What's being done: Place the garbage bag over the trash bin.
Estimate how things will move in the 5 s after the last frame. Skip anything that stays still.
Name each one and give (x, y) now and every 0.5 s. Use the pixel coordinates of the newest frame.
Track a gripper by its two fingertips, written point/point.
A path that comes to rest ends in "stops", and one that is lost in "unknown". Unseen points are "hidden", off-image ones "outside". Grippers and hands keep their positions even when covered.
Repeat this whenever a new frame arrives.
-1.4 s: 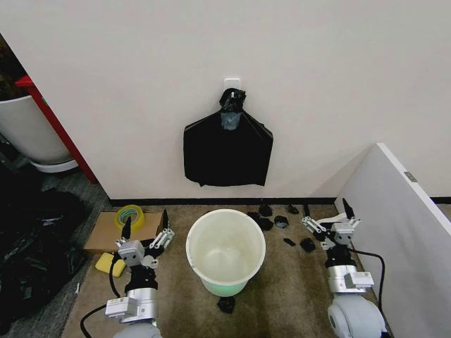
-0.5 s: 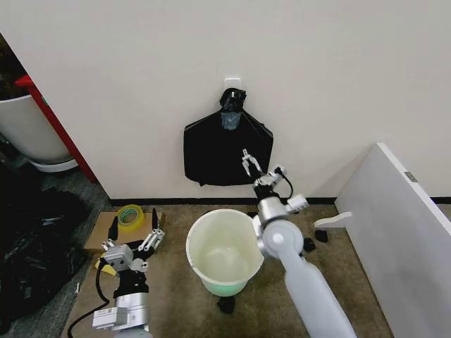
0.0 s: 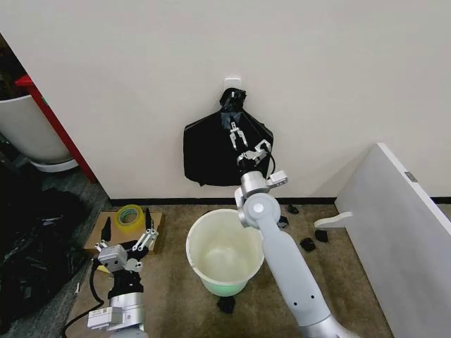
black garbage bag: (228, 146) (228, 146) (228, 146) (229, 146) (229, 148) (231, 158) stops
robot's right gripper: (241, 135)/(234, 118) (235, 123)/(229, 112) (233, 114)/(232, 113) (235, 128)/(235, 128) (233, 190)/(233, 190) (229, 235)/(229, 235) (238, 225)/(238, 226) (264, 193)/(252, 201) (262, 182)/(237, 195) (254, 179)/(240, 185) (255, 183)/(251, 184)

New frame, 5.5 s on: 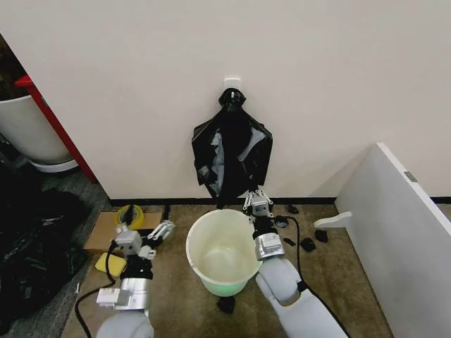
black garbage bag: (232, 154) (232, 154) (232, 154) (232, 155) (230, 158) (229, 167) (233, 178) (231, 195) (229, 212) (227, 226) (226, 227)
robot's left gripper: (132, 206)/(165, 203) (167, 172)/(194, 187) (190, 166)/(209, 184) (195, 170)/(203, 177) (185, 171)/(186, 171) (176, 188)/(176, 188) (175, 167)/(175, 167) (185, 186)/(185, 186) (185, 210)/(185, 210) (171, 209)/(171, 209) (177, 213)/(177, 213)
robot's right gripper: (251, 178)/(251, 178) (237, 177)/(236, 177) (233, 178)/(233, 178) (231, 179)/(231, 179) (238, 183)/(238, 183) (260, 211)/(259, 211) (278, 190)/(278, 191) (282, 194)/(282, 194) (269, 211)/(269, 211) (258, 218)/(258, 218) (254, 223)/(254, 223)

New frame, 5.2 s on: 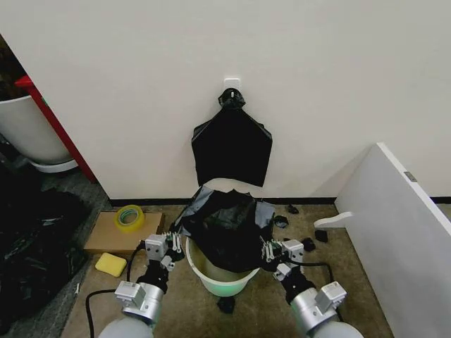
black garbage bag: (225, 227) (234, 239) (227, 248) (226, 266) (225, 269) (224, 267) (221, 266) (219, 267) (220, 271) (226, 270) (222, 273)
robot's left gripper: (181, 219)/(181, 219) (196, 247)/(196, 247) (179, 253)/(179, 253) (172, 272)/(173, 272) (174, 275)/(174, 275) (175, 272)/(175, 272) (155, 272)/(168, 272) (134, 278)/(167, 280) (141, 282)/(173, 285) (171, 273)/(197, 289) (169, 271)/(183, 305)
robot's right gripper: (259, 228)/(259, 228) (269, 255)/(269, 255) (267, 273)/(267, 273) (274, 293)/(274, 293) (280, 283)/(280, 283) (278, 273)/(278, 273) (286, 278)/(275, 283) (300, 284)/(270, 296) (291, 251)/(259, 268) (280, 253)/(250, 270) (280, 255)/(250, 273)

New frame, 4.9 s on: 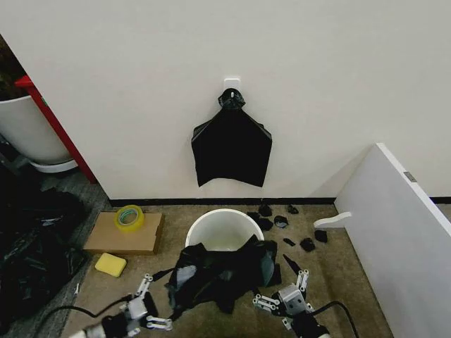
black garbage bag: (223, 273) (221, 274) (221, 274) (221, 274) (218, 273) (214, 272) (212, 271) (218, 265) (224, 259) (228, 255) (228, 255)
white and green trash bin: (225, 251) (225, 251) (225, 251) (225, 251) (225, 252) (225, 252) (227, 253) (236, 254) (246, 254) (254, 255) (254, 255)
robot's left gripper: (173, 271)/(189, 303) (160, 271)/(171, 306) (133, 213)/(153, 240) (91, 208)/(125, 199) (85, 221)/(116, 206) (83, 224)/(114, 209) (81, 223)/(112, 208) (82, 223)/(113, 208) (77, 224)/(109, 208) (83, 227)/(114, 211) (80, 230)/(112, 214)
robot's right gripper: (281, 256)/(251, 274) (275, 257)/(246, 278) (267, 227)/(238, 257) (257, 196)/(240, 214) (243, 207)/(230, 222) (241, 218)/(236, 222) (256, 234)/(256, 234) (286, 261)/(286, 261) (294, 259)/(288, 254) (258, 218)/(232, 225) (244, 244)/(222, 260)

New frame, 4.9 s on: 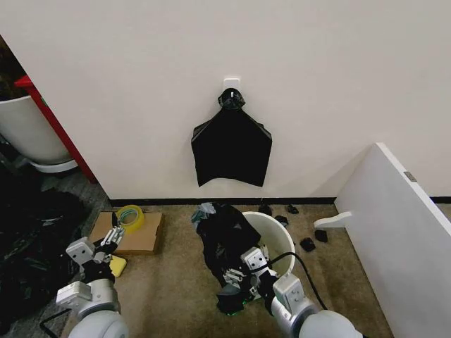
black garbage bag: (228, 255) (228, 255) (228, 254) (228, 255) (230, 255) (237, 252) (242, 253) (233, 254) (230, 254) (232, 254) (232, 247)
robot's left gripper: (78, 230)/(110, 214) (93, 227)/(124, 214) (139, 224)/(165, 217) (193, 241)/(218, 238) (202, 237)/(227, 235) (204, 239)/(230, 236) (212, 240)/(238, 238) (202, 242)/(229, 241) (208, 243)/(234, 241) (215, 246)/(238, 247) (214, 250)/(223, 251)
robot's right gripper: (241, 241)/(220, 256) (238, 244)/(228, 251) (246, 244)/(246, 244) (236, 250)/(236, 250) (245, 243)/(245, 243) (260, 234)/(260, 234) (266, 236)/(266, 236) (252, 243)/(252, 243) (241, 252)/(241, 252) (243, 249)/(243, 249) (253, 238)/(253, 238)

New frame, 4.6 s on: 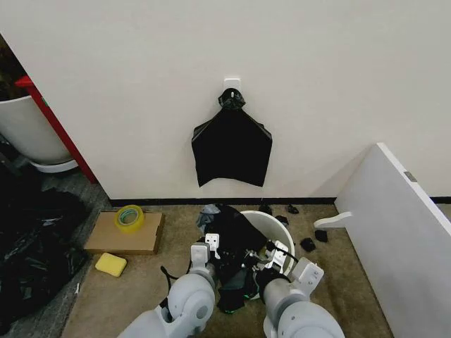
black garbage bag: (232, 254) (232, 246) (232, 237) (232, 229) (230, 222) (228, 215) (228, 219) (229, 224) (230, 229) (231, 232) (237, 235)
white and green trash bin: (253, 254) (243, 254) (234, 253) (224, 252) (218, 241) (212, 229) (212, 231) (214, 236) (216, 241) (219, 246) (221, 251)
robot's left gripper: (216, 246)/(236, 247) (213, 249)/(219, 249) (198, 245)/(199, 245) (190, 229)/(190, 229) (185, 214)/(185, 214) (178, 205)/(178, 205) (185, 216)/(185, 216) (188, 218)/(188, 218) (187, 218)/(187, 218) (189, 221)/(189, 221) (192, 225)/(192, 225)
robot's right gripper: (244, 249)/(244, 248) (254, 237)/(254, 237) (265, 216)/(264, 216) (278, 206)/(278, 206) (280, 210)/(277, 210) (271, 204)/(253, 216) (254, 199)/(241, 222) (242, 208)/(239, 218) (246, 212)/(244, 229) (242, 210)/(240, 222) (240, 211)/(240, 211)

